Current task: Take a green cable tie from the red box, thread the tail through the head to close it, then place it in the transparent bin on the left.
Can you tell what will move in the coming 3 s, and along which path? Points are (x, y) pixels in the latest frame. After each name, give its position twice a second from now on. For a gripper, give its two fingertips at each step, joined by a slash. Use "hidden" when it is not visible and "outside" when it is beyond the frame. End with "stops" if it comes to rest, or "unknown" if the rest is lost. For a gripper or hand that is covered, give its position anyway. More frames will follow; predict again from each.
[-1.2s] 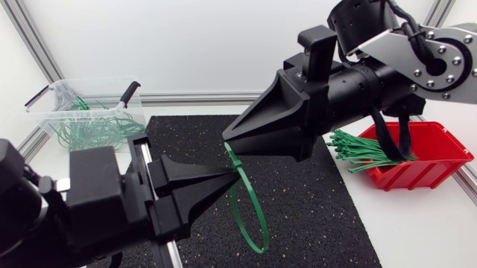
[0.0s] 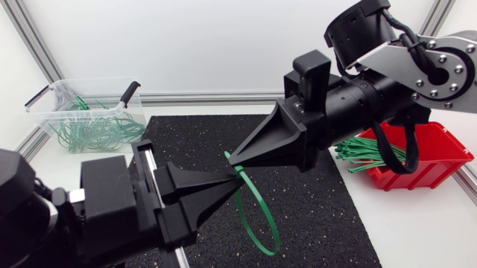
green cable tie: (254, 205) (237, 191) (173, 131) (111, 87) (91, 100) (92, 122) (92, 122)
robot's left gripper: (246, 183)/(246, 184) (253, 198)/(253, 199) (169, 127)/(169, 128) (82, 55)/(82, 55) (78, 92)/(95, 91) (53, 93)/(93, 92) (51, 129)/(95, 127)
robot's right gripper: (225, 163)/(226, 164) (221, 163)/(221, 163) (244, 159)/(263, 167) (259, 149)/(285, 150) (273, 157)/(301, 153) (323, 141)/(353, 139) (360, 151)/(395, 150)

